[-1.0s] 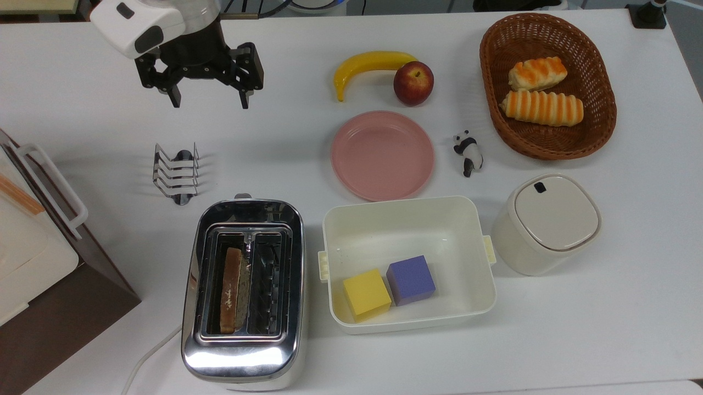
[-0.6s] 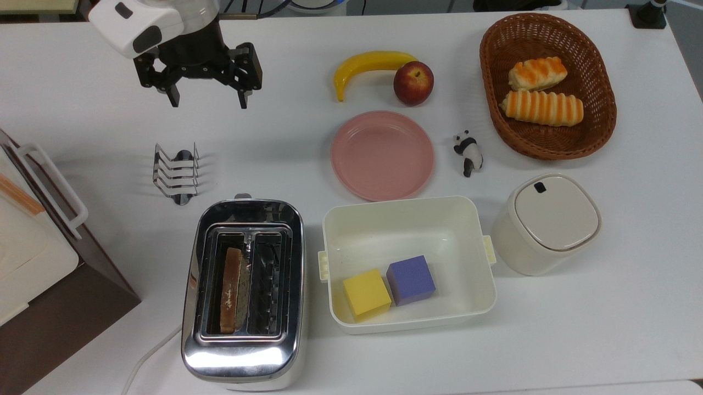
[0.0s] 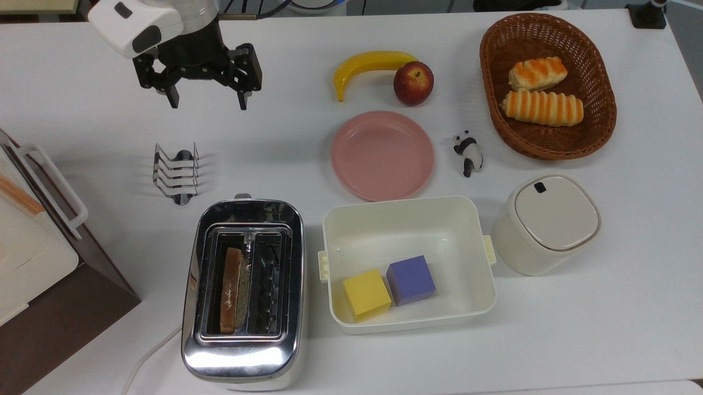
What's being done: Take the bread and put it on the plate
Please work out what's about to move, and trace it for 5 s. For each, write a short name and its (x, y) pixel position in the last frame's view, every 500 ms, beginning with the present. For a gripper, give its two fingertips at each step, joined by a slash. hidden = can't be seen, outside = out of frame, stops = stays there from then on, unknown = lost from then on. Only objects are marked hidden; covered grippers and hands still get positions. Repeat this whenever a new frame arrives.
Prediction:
slice of brown bread: (234, 289) (234, 289) (234, 289) (234, 289) (234, 289) (235, 289) (237, 289) (233, 289) (226, 288) (208, 275) (203, 256)
gripper: (179, 103)/(241, 105) (177, 134)/(241, 139) (183, 178)/(246, 186) (204, 217)/(267, 223) (211, 249)/(275, 256) (217, 259)/(271, 265) (230, 266)/(248, 269) (232, 267)/(236, 268) (225, 265)/(229, 266) (211, 241)/(216, 242) (200, 213)/(205, 214)

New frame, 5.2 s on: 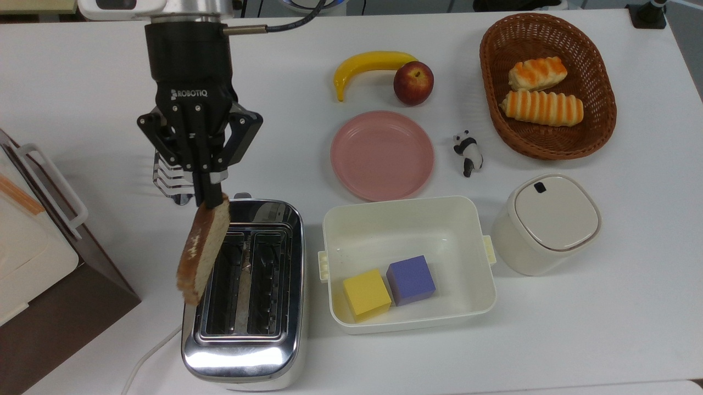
slice of brown bread: (203, 249) (233, 213) (255, 184) (264, 163) (300, 134) (319, 112) (344, 108) (351, 119) (359, 129) (377, 141) (388, 150)
gripper: (206, 206)/(211, 206) (231, 180)/(236, 180) (258, 151)/(263, 151) (277, 129)/(281, 128) (289, 108)/(294, 108) (324, 85)/(329, 84) (355, 87)/(359, 86) (366, 108)/(369, 107) (378, 121)/(382, 120) (382, 127)/(403, 120) (372, 127)/(423, 111)

